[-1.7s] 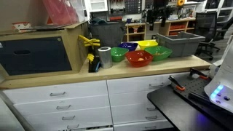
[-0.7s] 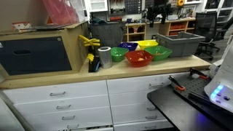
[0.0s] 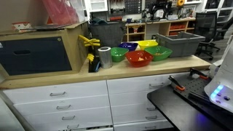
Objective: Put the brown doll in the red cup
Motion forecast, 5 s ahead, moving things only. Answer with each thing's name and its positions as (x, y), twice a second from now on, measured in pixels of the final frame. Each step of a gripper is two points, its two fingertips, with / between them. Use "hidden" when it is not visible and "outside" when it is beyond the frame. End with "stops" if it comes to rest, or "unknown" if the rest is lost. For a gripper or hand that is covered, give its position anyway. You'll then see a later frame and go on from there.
gripper: (163, 19)/(152, 20) (162, 21)/(152, 22) (170, 19)/(159, 20) (180, 16)/(168, 16) (180, 15)/(168, 15) (188, 25)/(175, 26) (189, 35)/(177, 35) (183, 39)/(172, 40) (175, 42)/(166, 42) (172, 43)/(163, 43) (173, 42)/(164, 42)

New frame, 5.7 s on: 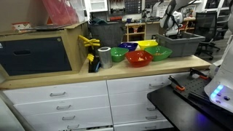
small brown doll: hidden hidden hidden hidden hidden (160, 27) (155, 33) (151, 40) (151, 39) (150, 38) (145, 39)
gripper: (179, 45)/(170, 46) (176, 48)/(171, 49) (172, 46)/(171, 46) (170, 38)/(170, 38) (169, 33)/(169, 33) (161, 31)/(160, 31) (155, 39)/(154, 39) (152, 46)/(151, 46) (152, 46)/(151, 46) (151, 44)/(150, 44) (144, 46)/(143, 46)

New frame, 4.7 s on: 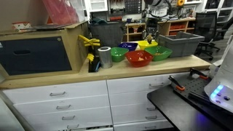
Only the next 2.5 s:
small brown doll: (149, 38) (142, 39) (140, 48) (139, 59) stops
gripper: (150, 45)/(149, 45) (142, 46)/(139, 46) (145, 39)/(136, 37) (155, 32)/(144, 30) (163, 29)/(152, 29) (175, 18)/(162, 20)

